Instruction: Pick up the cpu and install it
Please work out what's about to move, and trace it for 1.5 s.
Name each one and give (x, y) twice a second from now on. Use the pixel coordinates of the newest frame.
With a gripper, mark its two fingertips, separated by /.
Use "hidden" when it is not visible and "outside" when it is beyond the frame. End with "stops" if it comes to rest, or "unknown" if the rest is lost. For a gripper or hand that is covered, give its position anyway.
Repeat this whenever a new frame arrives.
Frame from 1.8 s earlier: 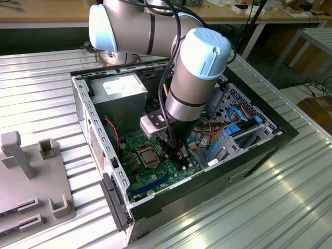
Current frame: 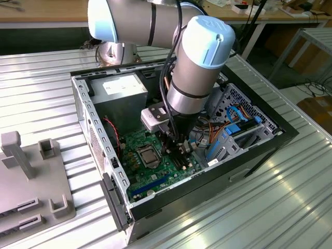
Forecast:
gripper: (165, 153)/(166, 153) (161, 151)/(161, 151) (157, 150)/(157, 151) (157, 150)/(157, 151)

